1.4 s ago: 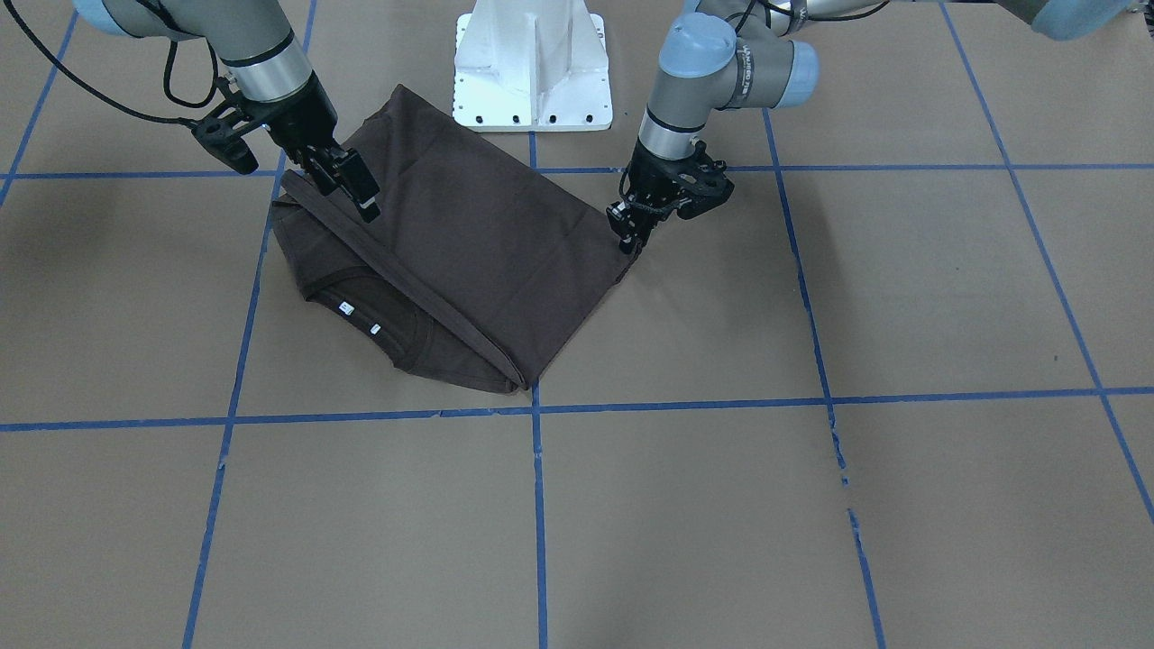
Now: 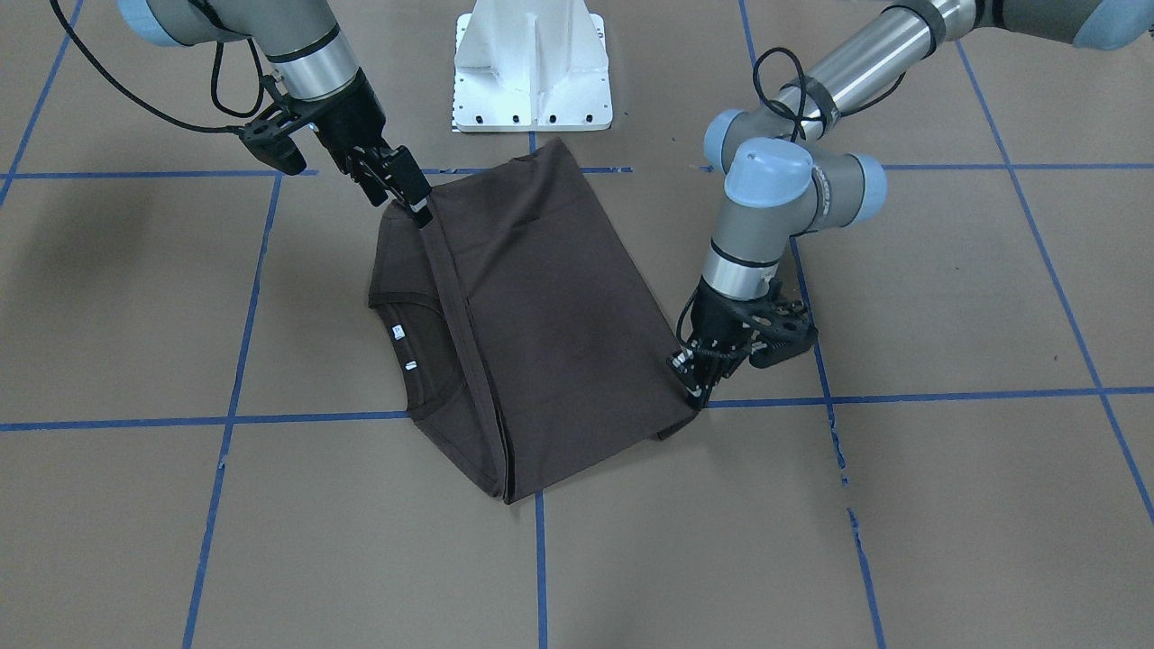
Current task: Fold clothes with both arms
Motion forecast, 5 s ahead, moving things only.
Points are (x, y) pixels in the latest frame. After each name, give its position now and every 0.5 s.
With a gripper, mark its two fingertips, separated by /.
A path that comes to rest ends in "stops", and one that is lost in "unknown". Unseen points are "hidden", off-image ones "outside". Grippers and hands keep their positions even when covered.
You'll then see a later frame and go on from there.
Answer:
dark brown T-shirt: (523, 324) (533, 342) (543, 359) (552, 375) (552, 375) (552, 375) (551, 375) stops
robot's left gripper: (694, 403)/(693, 404) (676, 511)/(674, 512) (698, 453)/(670, 462) (709, 421)/(682, 427) (711, 420)/(683, 426) (708, 418)/(681, 424) stops
robot's right gripper: (425, 225)/(384, 207) (440, 238)/(398, 222) (479, 287)/(428, 271) (507, 288)/(446, 281) (508, 259)/(447, 258) (504, 250)/(446, 250) (489, 254)/(432, 253) (415, 242)/(354, 244) (395, 238)/(331, 242) (458, 234)/(398, 241) (483, 242)/(425, 249)

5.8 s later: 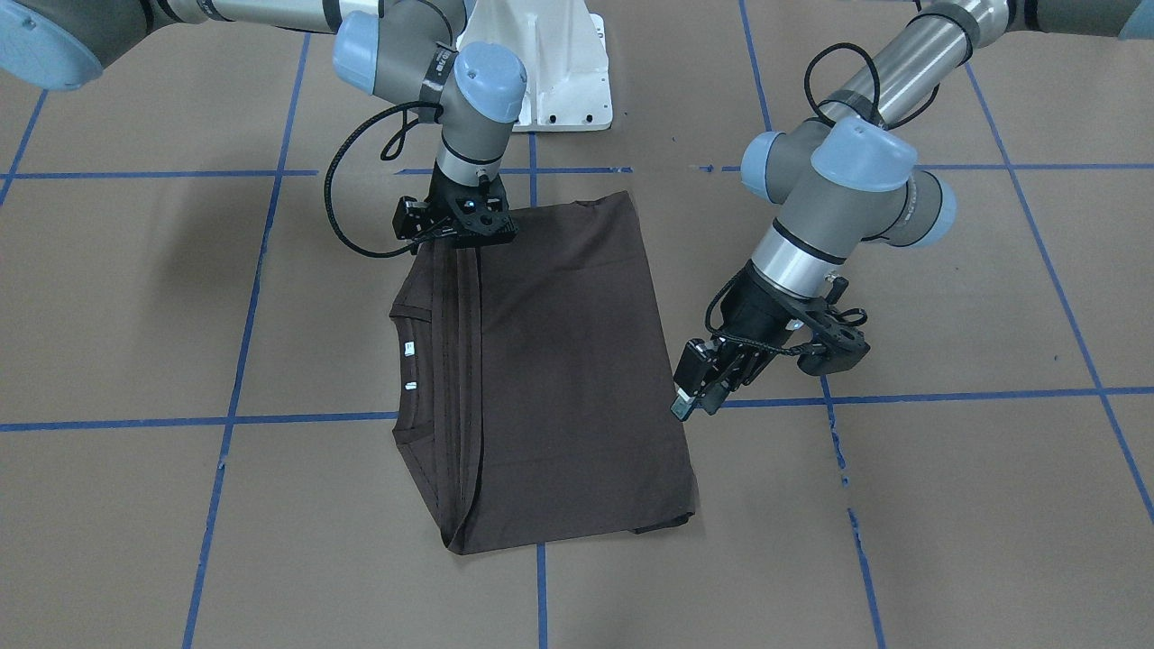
robot's right gripper: (471, 246)/(414, 253) (430, 246)/(372, 253) (441, 240)/(379, 243) (477, 240)/(424, 230) (463, 240)/(441, 232) (451, 241)/(431, 230) (454, 240)/(428, 225) (457, 239)/(430, 224) (461, 240)/(437, 227) (461, 236)/(443, 226) (454, 229)/(452, 228)

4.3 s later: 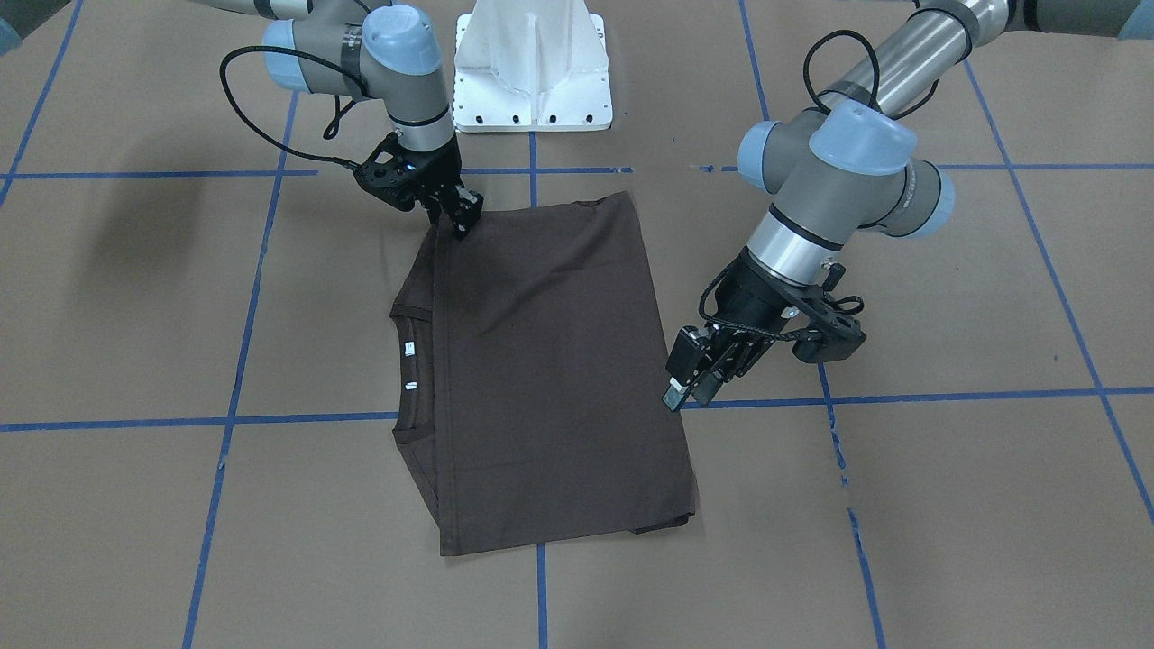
dark brown T-shirt: (543, 371) (543, 371) (543, 370) (541, 364) (537, 356) (536, 352) (536, 352) (536, 352) (535, 344) (531, 310) (528, 276)
robot's left gripper: (698, 403)/(670, 407) (697, 402)/(670, 407) (686, 395)/(660, 400) (650, 297)/(629, 302) (642, 216)/(619, 225) (640, 197)/(616, 208) (640, 197)/(617, 208) (639, 194)/(618, 205) (631, 197)/(625, 201) (626, 183)/(625, 183) (620, 119)/(619, 119)
robot's right gripper: (462, 239)/(439, 226) (456, 231)/(449, 227) (456, 223)/(455, 222) (456, 201)/(454, 200) (457, 193)/(455, 192) (457, 192)/(456, 192) (457, 193)/(456, 192) (458, 192)/(457, 191) (458, 192)/(456, 191) (454, 188)/(453, 187) (442, 136)/(441, 136)

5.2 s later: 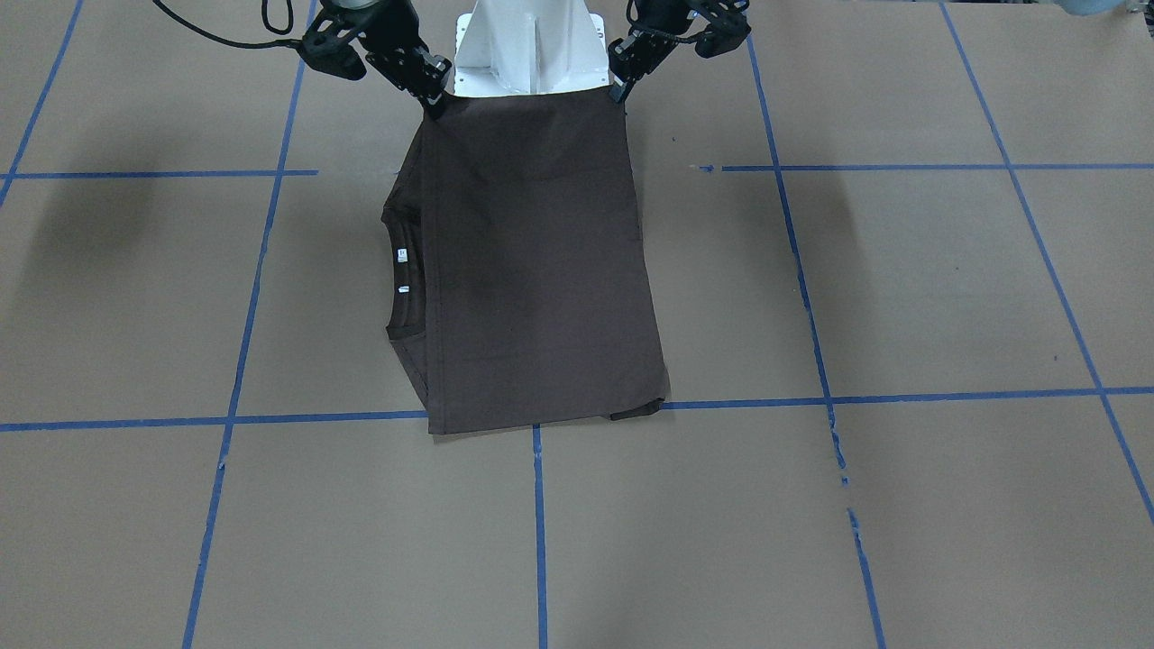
dark brown T-shirt: (526, 263) (530, 288) (533, 313) (535, 336) (531, 341) stops
robot's left gripper: (614, 104)/(613, 105) (619, 146)/(618, 147) (644, 255)/(643, 255) (658, 339)/(658, 340) (694, 398)/(676, 405) (692, 362)/(643, 374) (734, 321)/(677, 318) (953, 345)/(879, 329) outside outside outside
robot's right gripper: (439, 119)/(438, 119) (440, 182)/(438, 181) (447, 290)/(446, 289) (463, 375)/(462, 374) (453, 423)/(436, 415) (459, 426)/(404, 405) (373, 419)/(324, 403) (93, 443)/(23, 437) outside outside outside

